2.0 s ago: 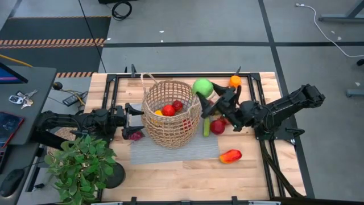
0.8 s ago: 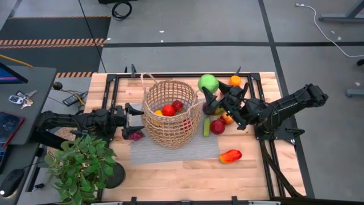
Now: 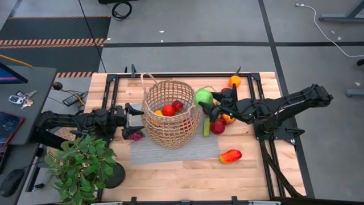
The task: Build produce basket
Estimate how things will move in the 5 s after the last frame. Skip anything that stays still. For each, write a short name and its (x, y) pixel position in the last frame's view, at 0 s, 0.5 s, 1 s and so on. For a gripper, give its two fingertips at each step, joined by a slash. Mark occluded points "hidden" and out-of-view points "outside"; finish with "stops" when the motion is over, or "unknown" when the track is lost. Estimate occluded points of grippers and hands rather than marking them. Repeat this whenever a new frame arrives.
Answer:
green apple: (203, 99) (201, 100) (200, 99) (194, 99) (188, 99) (182, 100) (181, 97) (181, 93) (177, 93) (171, 95) (168, 79)
robot's right gripper: (199, 102)/(207, 93) (197, 103)/(204, 95) (196, 101)/(202, 93) (192, 99)/(199, 87) (180, 99)/(188, 86) (182, 109)/(181, 91) (185, 107)/(179, 93) (177, 101)/(183, 84) (173, 94)/(184, 92) (168, 93)/(177, 93) (171, 68)/(167, 84)

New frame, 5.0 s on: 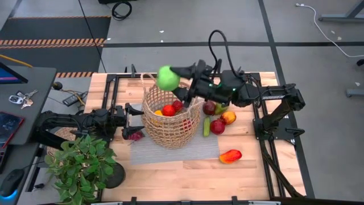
green apple: (168, 79) (168, 76) (168, 89) (167, 86) (163, 88) (164, 93) (170, 97) (174, 100) (174, 104) (173, 108) (176, 110)
robot's right gripper: (171, 68)/(167, 84) (171, 66)/(167, 84) (166, 88)/(173, 86) (165, 84)/(172, 78) (158, 94)/(166, 82) (161, 100)/(167, 87) (168, 104)/(172, 93) (171, 106)/(176, 94) (170, 111)/(174, 100) (170, 112)/(175, 101) (167, 105)/(172, 93)

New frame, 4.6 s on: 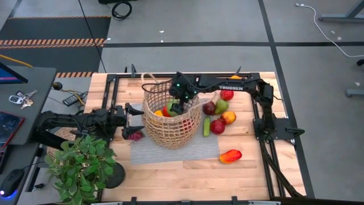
green apple: (173, 109) (177, 110) (180, 111) (183, 112) stops
robot's right gripper: (170, 111)/(175, 100) (167, 105)/(173, 93) (168, 102)/(174, 90) (170, 100)/(176, 87) (180, 100)/(186, 86) (194, 101)/(202, 88) (207, 115)/(215, 103) (208, 125)/(217, 115) (209, 127)/(218, 117) stops

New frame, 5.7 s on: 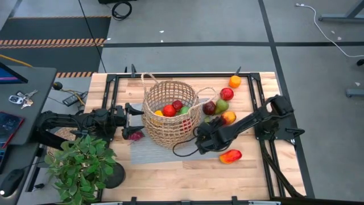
light green cucumber: (206, 126) (206, 126) hidden hidden hidden hidden hidden (204, 128) (202, 136) (201, 138) (200, 140)
robot's right gripper: (199, 133)/(207, 123) (202, 133)/(211, 124) (200, 135)/(209, 127) (200, 133)/(210, 125) (202, 135)/(213, 128) (203, 137)/(213, 130) (204, 136)/(210, 132) (204, 136)/(209, 133) (203, 143)/(207, 140) (200, 148)/(204, 145) (201, 149)/(205, 145)

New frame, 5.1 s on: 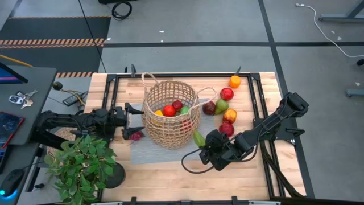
light green cucumber: (200, 141) (196, 140) (192, 140) (189, 134) (186, 117) (183, 101) (184, 97) (185, 99) (181, 97) (180, 98) (185, 98)
robot's right gripper: (200, 148)/(205, 144) (197, 153)/(201, 148) (194, 147)/(197, 142) (189, 146)/(192, 140) (184, 124)/(187, 117) (187, 110)/(189, 102) (191, 100)/(193, 93) (192, 101)/(191, 96) (186, 102)/(187, 95) (186, 105)/(187, 98) (189, 104)/(190, 96)

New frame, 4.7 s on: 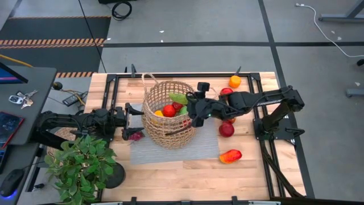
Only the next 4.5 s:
light green cucumber: (180, 99) (188, 97) (196, 104) (195, 99) (194, 95) (192, 92) (187, 95) (183, 89) (173, 83) (164, 87)
robot's right gripper: (186, 105)/(187, 97) (193, 105)/(194, 97) (201, 113)/(200, 106) (204, 116)/(202, 108) (198, 109)/(198, 101) (192, 98)/(195, 91) (193, 98)/(193, 94) (182, 95)/(185, 89) (180, 78)/(184, 73) (165, 90)/(167, 85)

